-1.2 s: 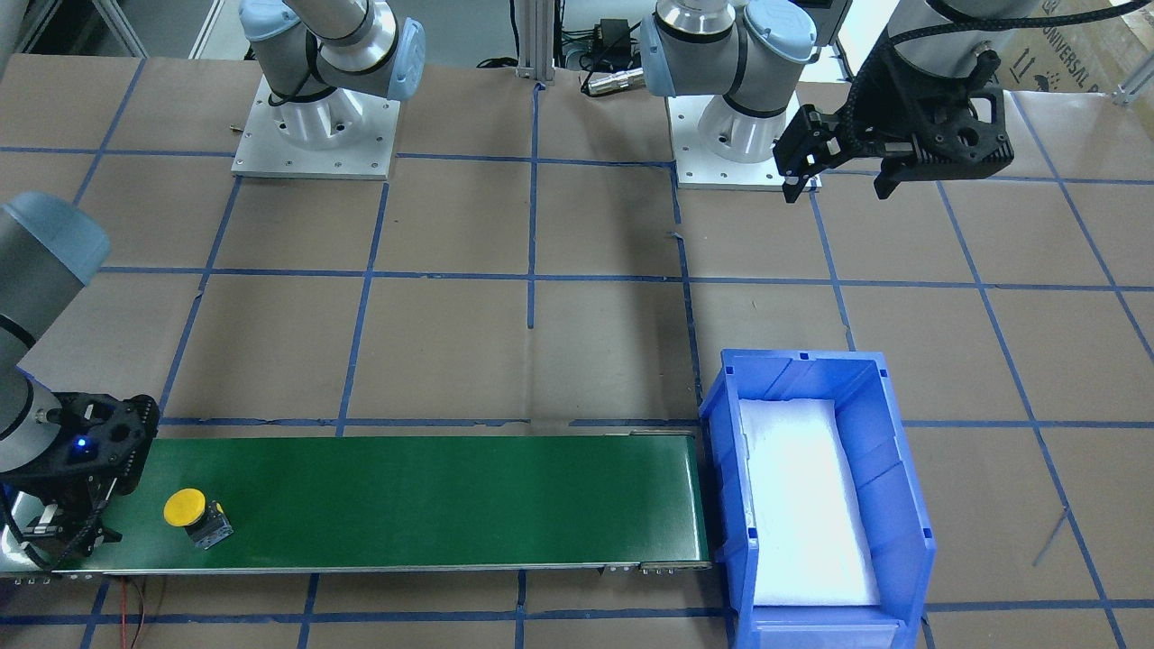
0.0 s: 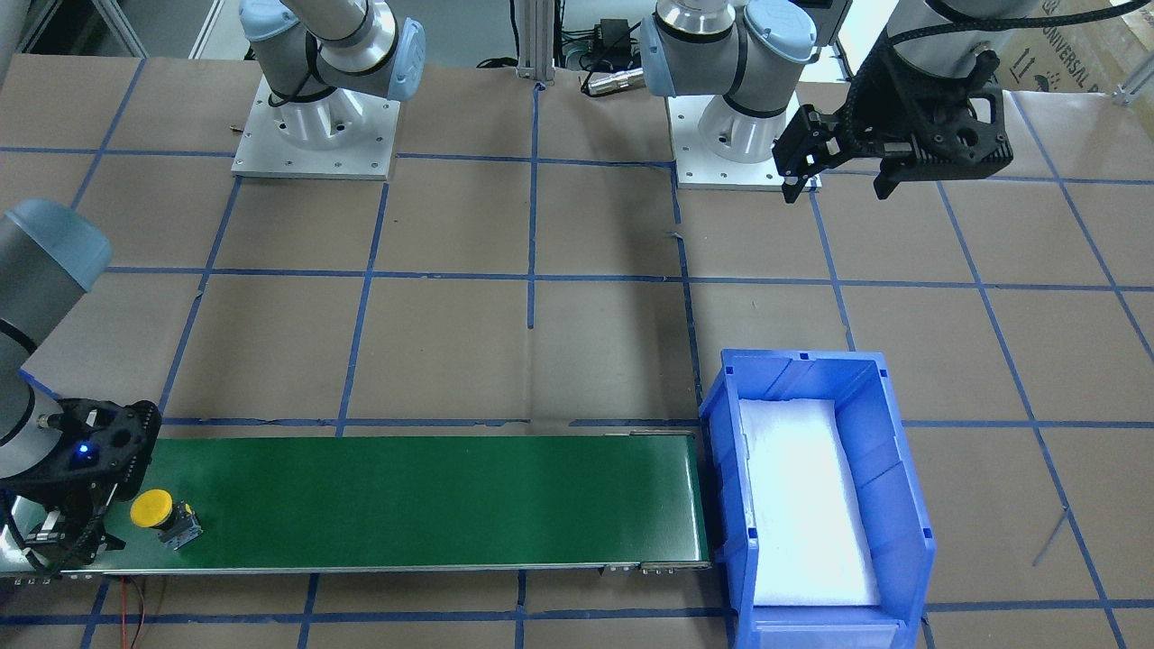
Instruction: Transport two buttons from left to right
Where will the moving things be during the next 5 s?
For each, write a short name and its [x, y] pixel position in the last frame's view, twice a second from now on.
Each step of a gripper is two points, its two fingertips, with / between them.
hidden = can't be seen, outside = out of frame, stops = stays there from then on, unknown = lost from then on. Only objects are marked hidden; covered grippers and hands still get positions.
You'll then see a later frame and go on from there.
yellow push button: [164, 517] [150, 517] [136, 517] [126, 519] [95, 523] [54, 528] [20, 532] hidden hidden hidden hidden
robot's right gripper: [141, 468]/[114, 548] [131, 477]/[102, 558] [126, 483]/[96, 565] [127, 483]/[97, 565] [125, 496]/[103, 555] [107, 508]/[94, 542] outside outside outside outside outside

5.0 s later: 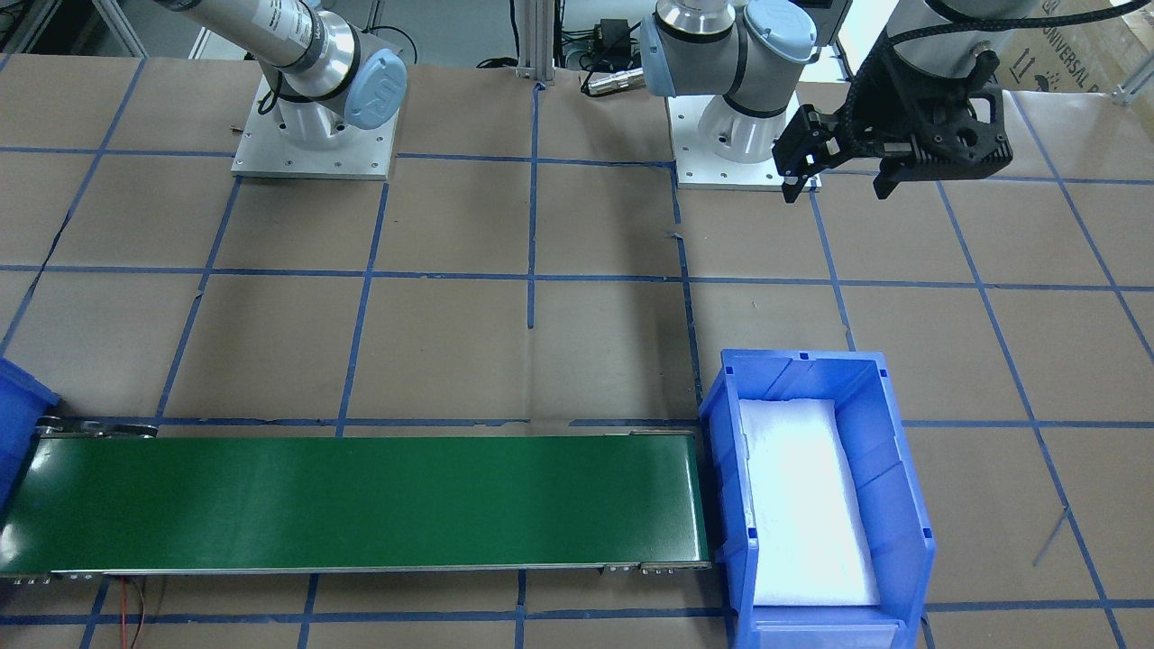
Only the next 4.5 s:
robot's right gripper: outside outside outside outside outside [52, 211]/outside [274, 267]/[164, 291] [303, 285]/[197, 282] stops

